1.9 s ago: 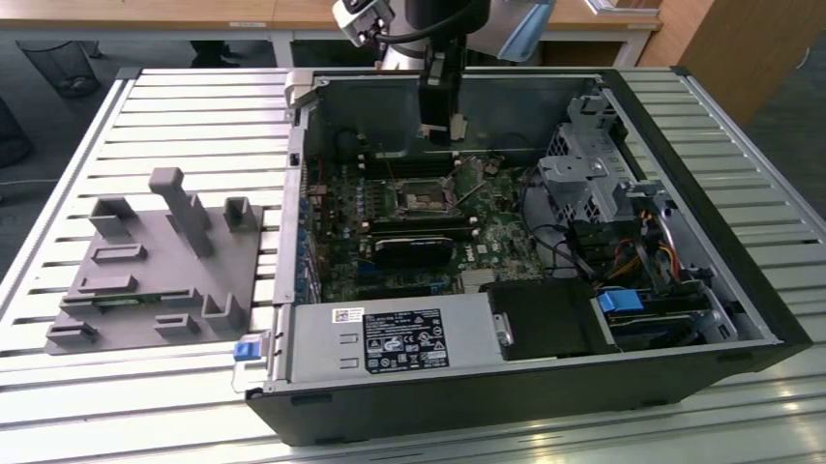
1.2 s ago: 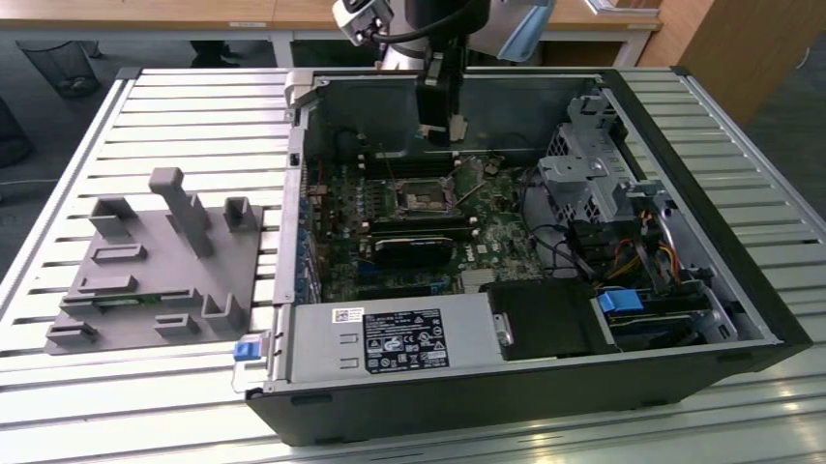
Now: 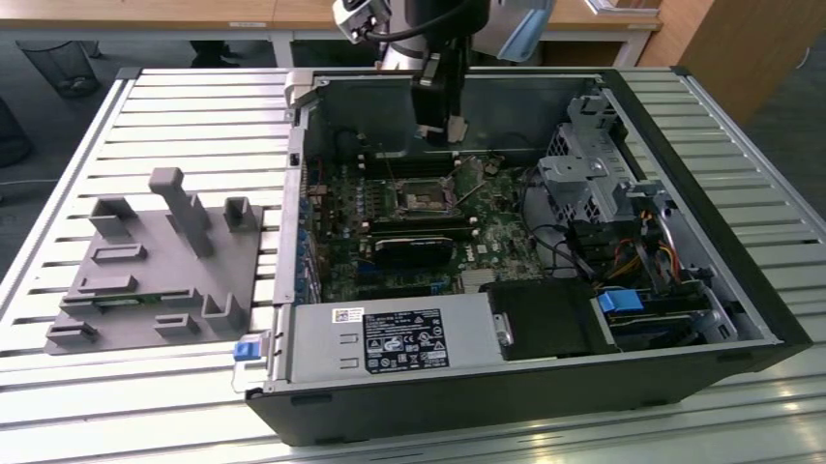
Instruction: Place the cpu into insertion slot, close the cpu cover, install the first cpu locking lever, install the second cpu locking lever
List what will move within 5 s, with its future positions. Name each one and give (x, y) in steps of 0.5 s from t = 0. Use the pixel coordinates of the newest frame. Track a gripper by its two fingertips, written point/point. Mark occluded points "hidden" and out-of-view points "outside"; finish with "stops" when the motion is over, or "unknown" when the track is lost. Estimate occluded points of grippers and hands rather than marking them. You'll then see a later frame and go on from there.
silver square CPU: (443, 128) (443, 128) (442, 128) (442, 130) (441, 134) (440, 138) (439, 141) (438, 144) (437, 147) stops
gripper: (438, 161)/(448, 135) (437, 161)/(449, 136) (438, 162)/(447, 136) (440, 162)/(445, 136) (441, 165)/(442, 138) (441, 169)/(440, 143) (442, 172)/(437, 146) (442, 174)/(435, 149) (442, 177)/(434, 151) stops

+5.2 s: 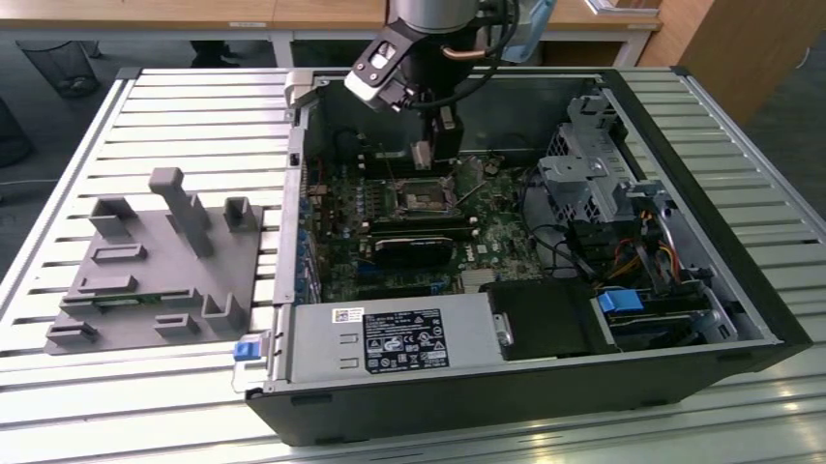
silver square CPU: (435, 152) (434, 156) (433, 160) (432, 165) (432, 170) (431, 175) (431, 181) (431, 185) (431, 189) stops
gripper: (439, 183)/(432, 158) (437, 186)/(431, 161) (436, 190)/(431, 166) (436, 195)/(430, 170) (436, 198)/(430, 174) (435, 203)/(429, 178) (434, 207)/(428, 182) (433, 211)/(428, 188) (433, 215)/(427, 191) stops

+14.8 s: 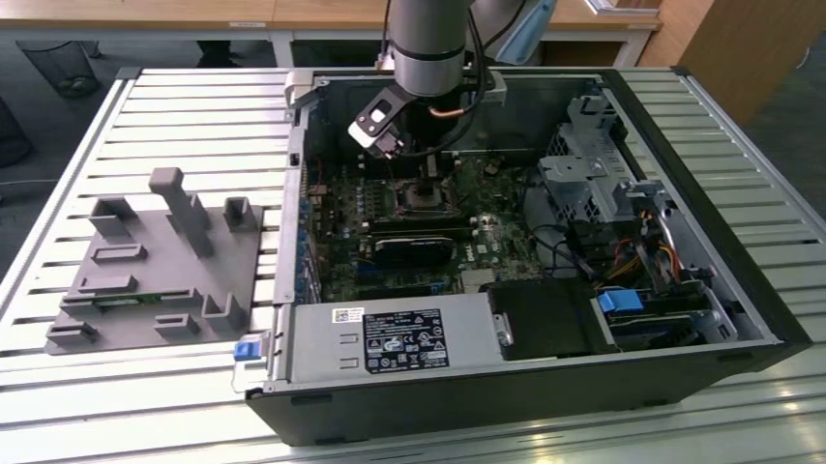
gripper: (426, 204)/(425, 200) (426, 201)/(426, 201) (426, 199)/(426, 199) (426, 197)/(426, 197) (426, 196)/(426, 196) (427, 192)/(427, 192) (427, 188)/(427, 188) (427, 186)/(427, 186) (427, 183)/(427, 183) (428, 177)/(428, 177) (429, 169)/(428, 168)

